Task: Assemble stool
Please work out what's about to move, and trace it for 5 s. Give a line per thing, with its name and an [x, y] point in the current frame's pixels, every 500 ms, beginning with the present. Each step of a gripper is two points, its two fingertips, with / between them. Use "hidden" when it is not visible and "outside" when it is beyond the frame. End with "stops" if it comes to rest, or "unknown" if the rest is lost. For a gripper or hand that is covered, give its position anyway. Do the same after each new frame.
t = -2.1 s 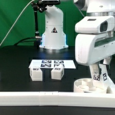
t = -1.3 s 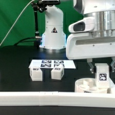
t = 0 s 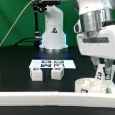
white stool leg: [105, 77] [107, 77] [106, 77] [106, 77] stops
gripper: [100, 70]/[107, 72] [105, 70]/[107, 73] [106, 70]/[105, 74] [107, 69]/[104, 75] [92, 61]/[94, 65] [90, 62]/[92, 66] [81, 63]/[94, 65] [78, 65]/[96, 65] [59, 68]/[80, 68] [52, 70]/[73, 70] [46, 71]/[63, 73]

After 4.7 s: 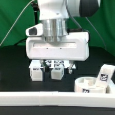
white stool leg: [58, 73] [58, 73] [58, 73] [58, 73] [58, 73] [57, 73] [57, 73] [58, 73] [60, 73] [70, 57] [68, 59]
white stool leg: [36, 73] [36, 73] [36, 73] [36, 73] [35, 74] [32, 74] stops
gripper: [49, 72]/[68, 73] [47, 71]/[64, 73] [47, 70]/[64, 71] [48, 69]/[65, 71] [47, 71]/[63, 73] [49, 71]/[65, 72] [48, 70]/[64, 71] [53, 71]/[63, 72] [55, 71]/[64, 71] [66, 54]/[75, 55] [64, 56]/[73, 57]

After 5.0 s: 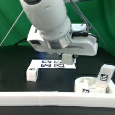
white stool leg: [68, 59] [70, 60] [68, 62] [64, 64] [67, 63] [76, 64] [83, 67] [85, 70] [85, 72] [84, 73] [83, 73]
gripper: [64, 56]/[73, 57] [66, 55]/[76, 55] [62, 57]/[73, 55] [58, 58]/[70, 57] [61, 56]/[73, 56] [74, 57]/[86, 57] [77, 60]/[89, 60] [79, 63]/[90, 63] [79, 65]/[90, 65] [78, 67]/[90, 67] [75, 68]/[93, 68]

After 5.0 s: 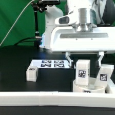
gripper: [75, 68]/[93, 68] [70, 58]/[93, 57] [69, 55]/[93, 54] [69, 56]/[92, 54] [70, 56]/[92, 54] [69, 57]/[93, 56] [68, 60]/[90, 61] [68, 62]/[90, 62] [72, 65]/[94, 66] [71, 67]/[90, 68] [75, 67]/[86, 68]

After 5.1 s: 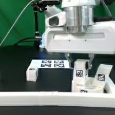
white round stool seat: [88, 86] [89, 86] [91, 87] [91, 87] [91, 86] stops
white stool leg: [102, 77] [103, 77] [105, 78] [105, 79] [105, 77] [105, 74] stops
white stool leg: [81, 73] [82, 73] [83, 73] [84, 74] [86, 74] [88, 74] [89, 74] stops
gripper: [75, 67]/[86, 68] [76, 67]/[86, 68] [78, 67]/[82, 69] [82, 67]/[82, 70] [86, 67]/[82, 70] [89, 67]/[83, 71] [94, 58]/[84, 63] [93, 57]/[86, 62] [87, 58]/[96, 62] [83, 60]/[100, 62] [86, 62]/[109, 61]

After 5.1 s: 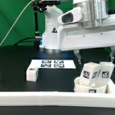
white stool leg: [104, 74] [104, 74] [104, 74] [105, 74] [104, 73] [103, 73] [101, 72] [98, 71] [95, 69] [94, 69] [93, 69]
white stool leg: [90, 74] [90, 74] [90, 74] [90, 74] [90, 74] [90, 74] [91, 75] [93, 75] [95, 75] [96, 75] [96, 75]
gripper: [85, 63]/[108, 61] [84, 65]/[105, 62] [82, 66]/[98, 62] [81, 69]/[96, 64] [86, 70]/[93, 67] [85, 70]/[93, 67] [82, 69]/[94, 68] [91, 69]/[102, 68] [91, 68]/[101, 69] [93, 67]/[99, 68] [97, 68]/[98, 70]

